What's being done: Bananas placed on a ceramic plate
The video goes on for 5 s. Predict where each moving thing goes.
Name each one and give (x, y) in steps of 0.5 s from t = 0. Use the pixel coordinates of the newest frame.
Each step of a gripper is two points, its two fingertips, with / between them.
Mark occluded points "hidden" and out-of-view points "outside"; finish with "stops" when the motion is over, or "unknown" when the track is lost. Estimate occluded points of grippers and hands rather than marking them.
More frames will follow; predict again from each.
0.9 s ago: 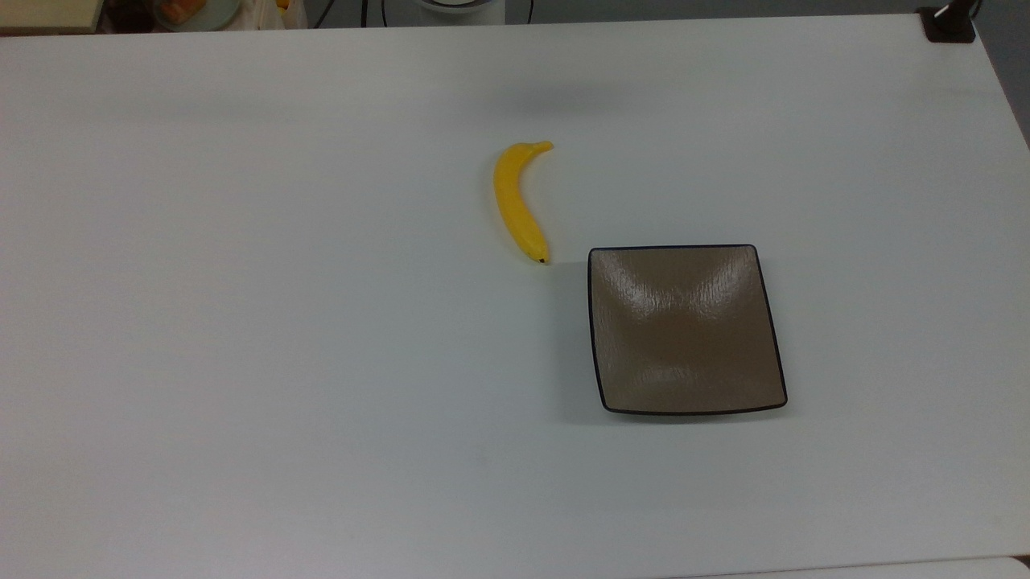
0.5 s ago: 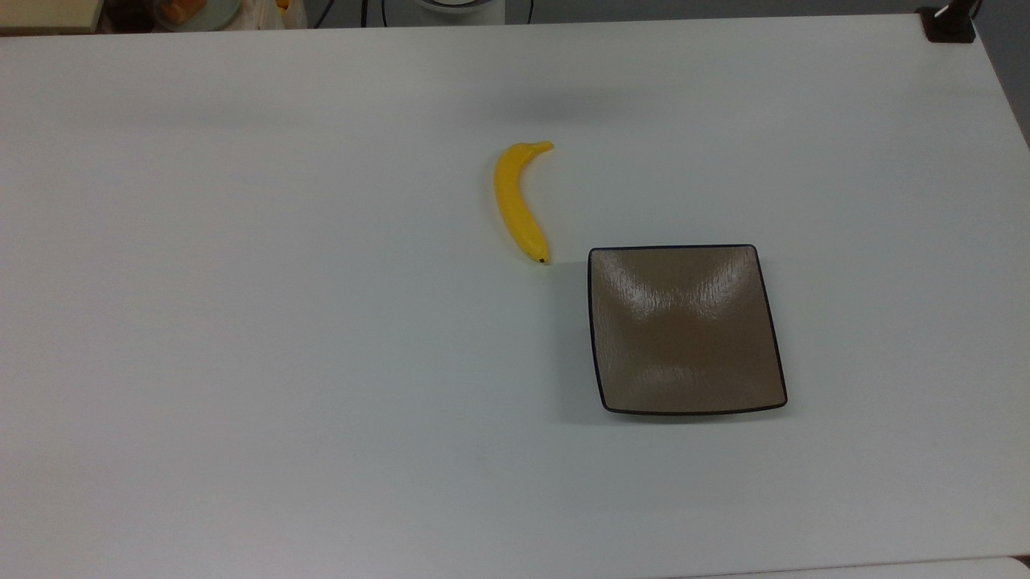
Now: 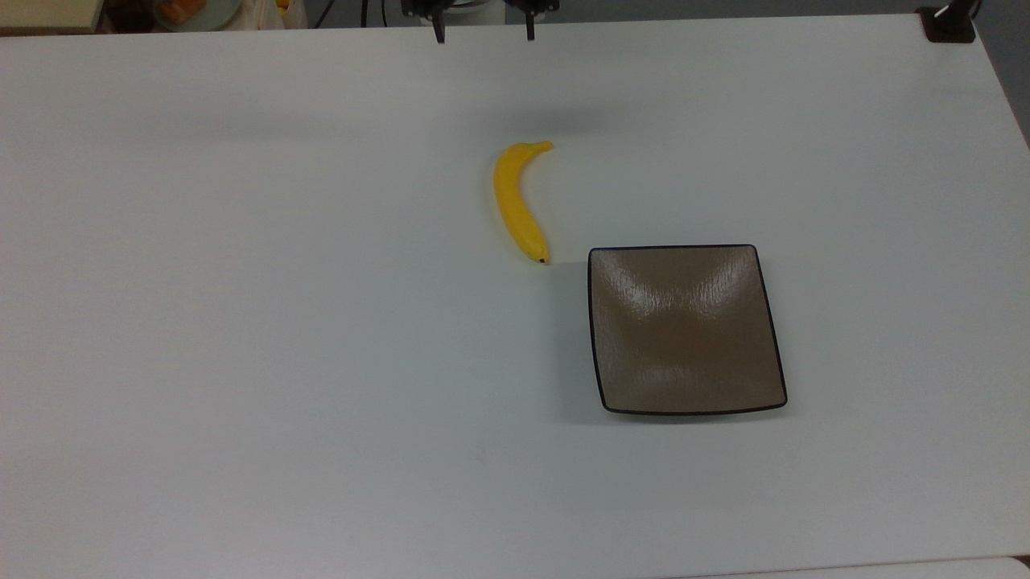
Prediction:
yellow banana: (518, 198) (518, 198) (518, 198) (518, 198) (518, 198) (518, 198) (519, 196) (518, 174) (520, 124) (547, 116) (600, 176)
gripper: (445, 39)/(527, 36) (468, 106)/(544, 100) (482, 158)/(553, 152) (477, 183)/(542, 178) (476, 190)/(538, 185) (484, 193)/(530, 189) (496, 194)/(518, 192) (496, 176)/(517, 174) (482, 112)/(508, 110) (507, 91)/(535, 89) (573, 173)/(601, 173)

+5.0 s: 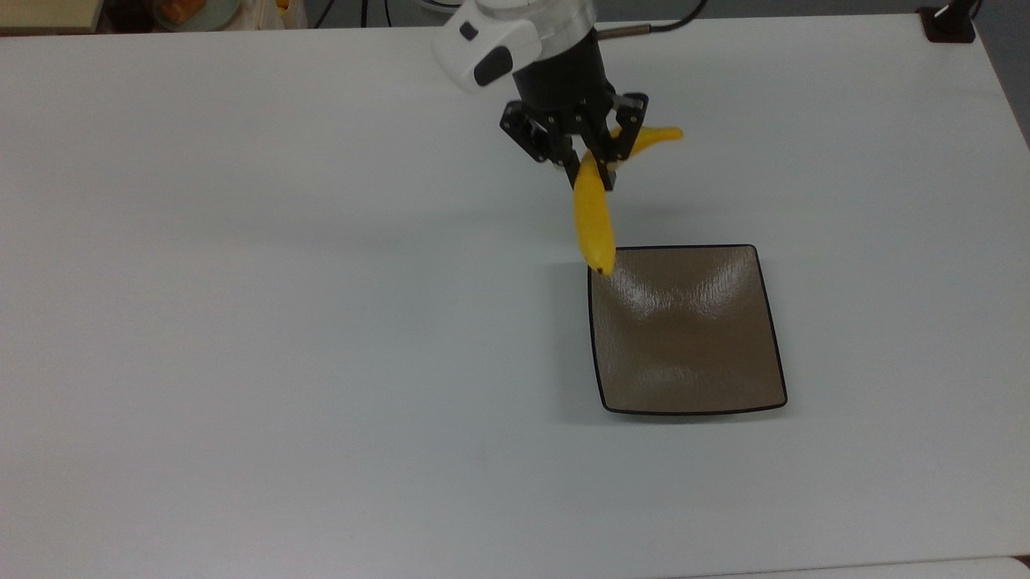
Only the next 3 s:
yellow banana: (607, 185) (633, 257) (665, 299) (676, 322) stops
gripper: (578, 182)/(606, 182) (609, 256)/(634, 257) (645, 296)/(670, 297) (655, 317)/(678, 319) (647, 316)/(692, 320) (631, 297)/(707, 299) (530, 117)/(617, 120)

